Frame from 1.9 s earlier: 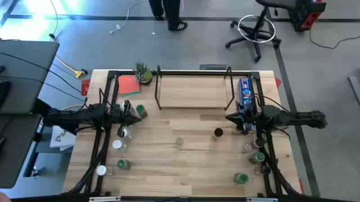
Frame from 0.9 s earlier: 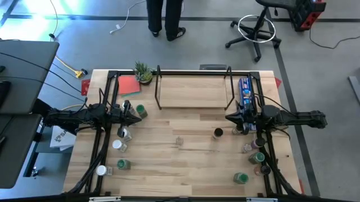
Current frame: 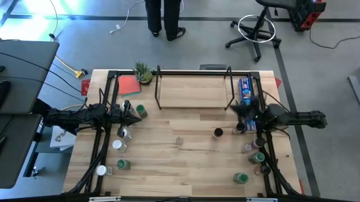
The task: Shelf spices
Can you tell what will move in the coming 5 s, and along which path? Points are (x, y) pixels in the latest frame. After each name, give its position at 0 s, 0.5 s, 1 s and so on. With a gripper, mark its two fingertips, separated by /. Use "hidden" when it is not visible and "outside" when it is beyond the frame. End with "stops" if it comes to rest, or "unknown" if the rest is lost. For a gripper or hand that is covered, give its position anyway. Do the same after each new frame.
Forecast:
black-capped pink spice bottle: (217, 134) (217, 134) (217, 134) (217, 134) (217, 134) hidden hidden hidden hidden (207, 116) hidden
robot's right gripper: (228, 106)/(228, 106) (249, 80)/(249, 80) (225, 83)/(224, 83) (213, 100)/(215, 94) (221, 138)/(221, 128) (220, 140)/(222, 128) (216, 138)/(219, 127) (216, 139)/(219, 129) (216, 137)/(218, 130) (207, 101)/(212, 97) (211, 76)/(215, 70)

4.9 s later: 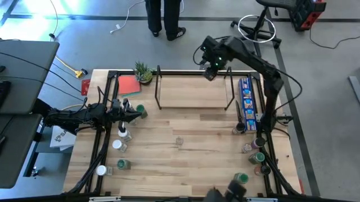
robot's right gripper: (211, 76)/(215, 71) (212, 81)/(216, 76) (211, 83)/(216, 77) (213, 80)/(217, 73) (214, 70)/(220, 63) (213, 99)/(217, 89) (237, 122)/(243, 115) (240, 136)/(246, 128) (238, 128)/(246, 121) (236, 131)/(243, 124) (236, 131)/(240, 126)

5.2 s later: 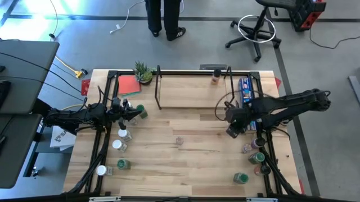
robot's left gripper: (142, 111)/(142, 111) (142, 111)/(142, 111) (142, 111)/(142, 111) (142, 111)/(142, 111) (142, 111)/(142, 111) (142, 111)/(142, 111) (141, 108)/(141, 108) (141, 107)/(141, 107) (140, 104)/(140, 104) stops
robot's right gripper: (231, 130)/(235, 125) (211, 94)/(215, 89) (213, 92)/(217, 87) (213, 90)/(217, 83) (214, 86)/(219, 79) (217, 86)/(223, 79) (231, 138)/(232, 128) (242, 154)/(248, 144) (255, 146)/(267, 140) stops

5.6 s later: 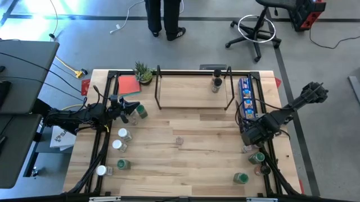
black-capped purple spice bottle: (258, 143) (242, 128) hidden hidden (217, 94) stops
robot's right gripper: (255, 142)/(262, 140) (239, 127)/(245, 124) (215, 95)/(219, 90) (215, 95)/(218, 87) (214, 93)/(218, 85) (216, 116)/(217, 107) (256, 177)/(252, 168) (271, 186)/(268, 174) (264, 180)/(264, 166) (264, 177)/(264, 164) (261, 176)/(261, 164)

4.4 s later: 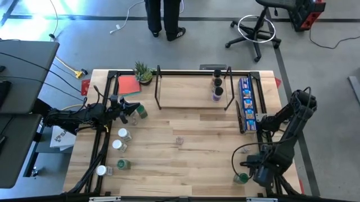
robot's right gripper: (264, 176)/(264, 163) (261, 176)/(261, 164) (262, 177)/(261, 164) (262, 175)/(261, 168) (259, 174)/(260, 166) (239, 157)/(241, 150) (218, 116)/(222, 111) (215, 109)/(217, 102) (221, 108)/(222, 102) (219, 106)/(221, 99) (217, 107)/(219, 98)

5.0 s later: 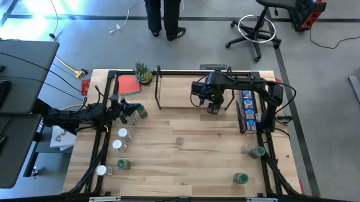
robot's left gripper: (141, 105)/(141, 105) (141, 105)/(141, 105) (141, 105)/(141, 105) (141, 105)/(141, 105) (141, 105)/(141, 105) (139, 103)/(139, 103) (138, 100)/(138, 100) (161, 112)/(161, 113) (174, 133)/(175, 139) (179, 137)/(180, 146) (179, 137)/(180, 143)
robot's right gripper: (217, 107)/(219, 98) (217, 102)/(219, 94) (214, 98)/(216, 89) (219, 107)/(220, 103) (217, 105)/(217, 104) (208, 108)/(208, 107) (211, 103)/(211, 103) (226, 92)/(227, 91) (230, 91)/(231, 91) stops

